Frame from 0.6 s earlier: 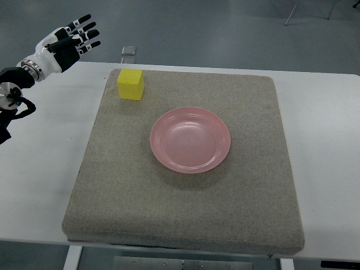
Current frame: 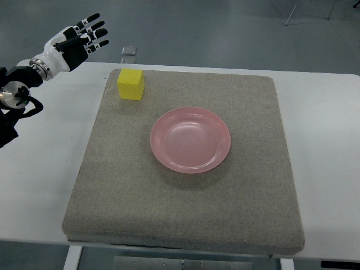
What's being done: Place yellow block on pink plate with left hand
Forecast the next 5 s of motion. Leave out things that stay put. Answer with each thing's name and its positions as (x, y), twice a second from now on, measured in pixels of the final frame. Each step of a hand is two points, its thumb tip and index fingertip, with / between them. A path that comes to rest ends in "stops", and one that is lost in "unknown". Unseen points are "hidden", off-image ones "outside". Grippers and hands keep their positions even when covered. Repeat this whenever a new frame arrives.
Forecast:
yellow block: (130, 84) (130, 84) (130, 84) (130, 84) (130, 84) (130, 83) (145, 94) (164, 109) (182, 123) (187, 131) (187, 131)
robot hand: (107, 32)/(100, 15) (112, 52)/(112, 29) (116, 72)/(124, 43) (122, 90)/(135, 55) (128, 97)/(142, 63) (132, 95)/(138, 66) (145, 105)/(154, 79) (161, 119)/(176, 95) (178, 134)/(197, 111) (174, 140)/(209, 108) (161, 74)/(172, 33)

